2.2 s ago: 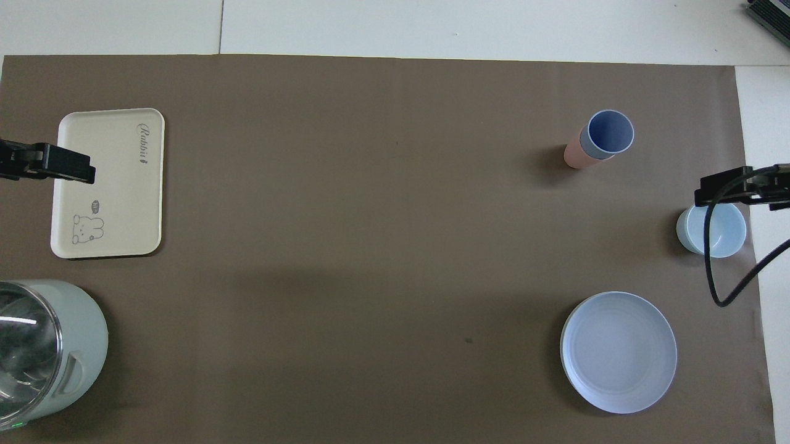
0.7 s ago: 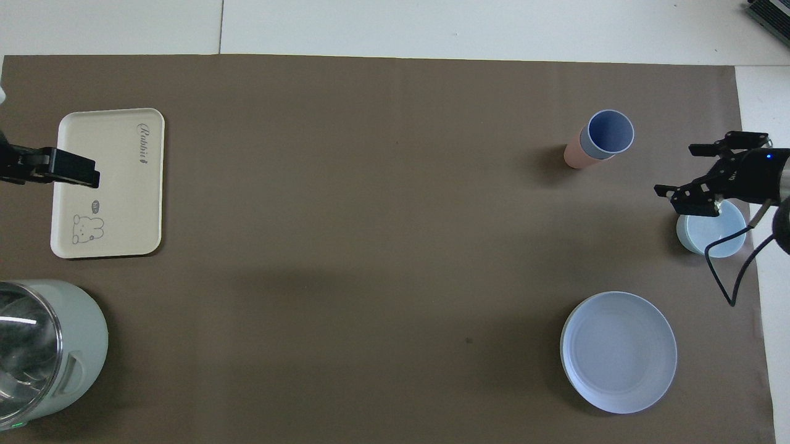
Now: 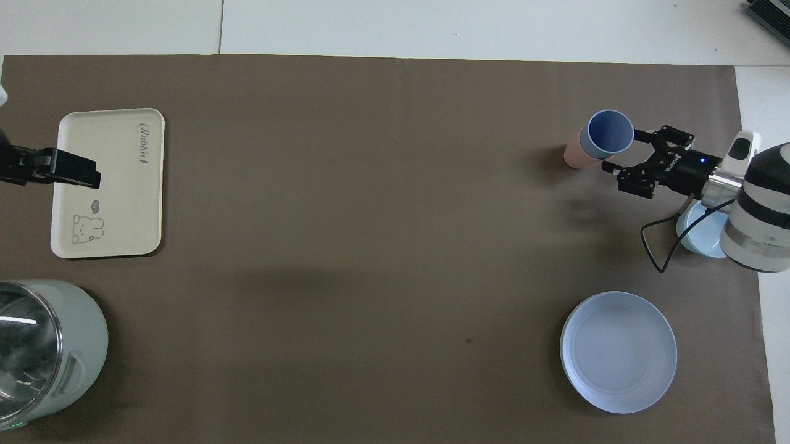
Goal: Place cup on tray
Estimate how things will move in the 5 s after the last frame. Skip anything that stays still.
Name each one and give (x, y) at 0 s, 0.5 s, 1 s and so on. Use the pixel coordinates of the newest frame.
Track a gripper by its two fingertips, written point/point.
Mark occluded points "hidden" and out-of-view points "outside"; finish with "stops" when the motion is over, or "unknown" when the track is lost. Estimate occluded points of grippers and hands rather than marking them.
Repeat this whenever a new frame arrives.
blue cup: (600, 137) (598, 136) (596, 136) (594, 125) (601, 119) (585, 128) (540, 149) (512, 162) (506, 165) (505, 168) (450, 135)
pink cup: (590, 146) (587, 144) (585, 143) (587, 133) (596, 130) (590, 146) (561, 171) (539, 185) (535, 189) (537, 191) (539, 181)
robot's left gripper: (92, 180)/(23, 177) (93, 180)/(23, 177) (92, 180)/(23, 177) (94, 181)/(24, 178) (121, 183)/(57, 182) (254, 147)/(211, 173) (409, 130)/(379, 163) (486, 166)/(459, 189) (491, 179)/(481, 187) (483, 177)/(479, 181) (452, 145)/(448, 149)
robot's right gripper: (630, 133)/(604, 163) (608, 127)/(582, 156) (597, 126)/(571, 155) (596, 115)/(571, 143) (616, 107)/(588, 142) (598, 121)/(569, 160) (561, 141)/(531, 185) (530, 150)/(505, 197) stops

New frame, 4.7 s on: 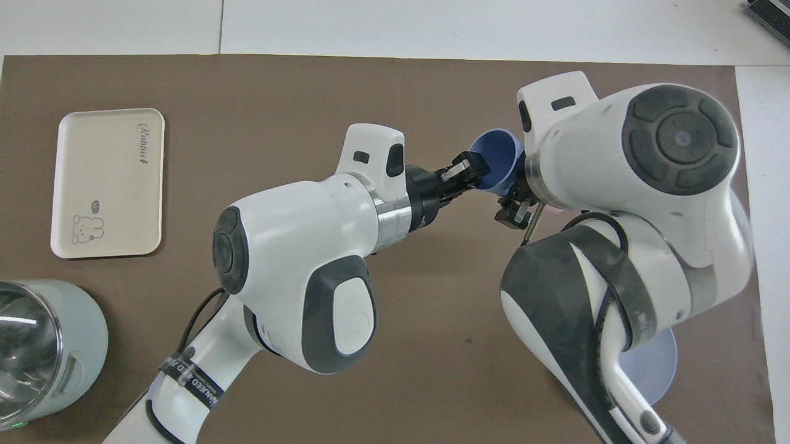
blue cup: (505, 164) (409, 112) (277, 85) (132, 107) (80, 143) (80, 155) stops
pink cup: (536, 189) (541, 175) (571, 148) (612, 125) (611, 137) (607, 151) (599, 159) stops
robot's left gripper: (480, 172)/(476, 176) (407, 114)/(404, 118) (239, 76)/(236, 79) (71, 106)/(68, 107) (51, 143)/(47, 144) (53, 154)/(48, 154) (50, 155)/(42, 156) (64, 144)/(22, 149) (90, 145)/(35, 138) (114, 164)/(48, 149) (84, 185)/(15, 172)
robot's right gripper: (533, 152)/(507, 199) (534, 149)/(508, 196) (582, 119)/(550, 161) (628, 99)/(597, 131) (617, 122)/(588, 148) (619, 135)/(591, 159) (611, 144)/(583, 166) (622, 135)/(588, 161) (633, 124)/(593, 152) (654, 111)/(616, 148) (654, 111)/(616, 148)

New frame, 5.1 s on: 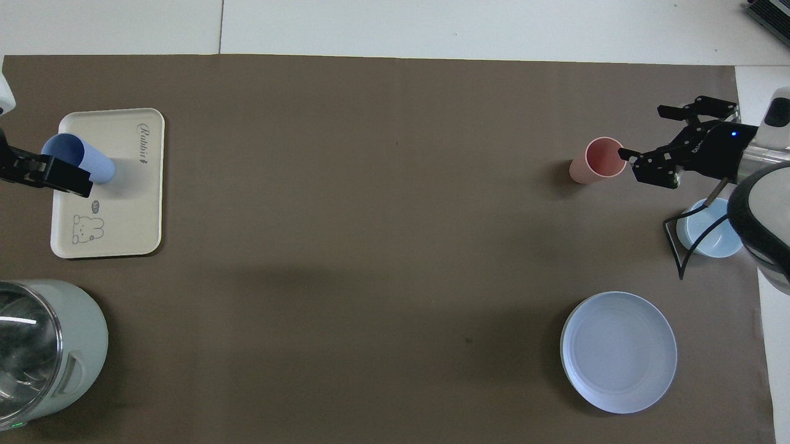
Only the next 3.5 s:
robot's left gripper: (83, 189)/(14, 176) (82, 193)/(13, 181) (82, 185)/(15, 178) (91, 180)/(24, 181) (95, 180)/(29, 181) (101, 181)/(35, 181) (99, 186)/(32, 183) (92, 187)/(24, 184)
robot's right gripper: (654, 111)/(616, 148) (657, 111)/(620, 151) (680, 118)/(639, 153) (734, 136)/(683, 174) (776, 195)/(705, 199) (778, 219)/(708, 215) stops

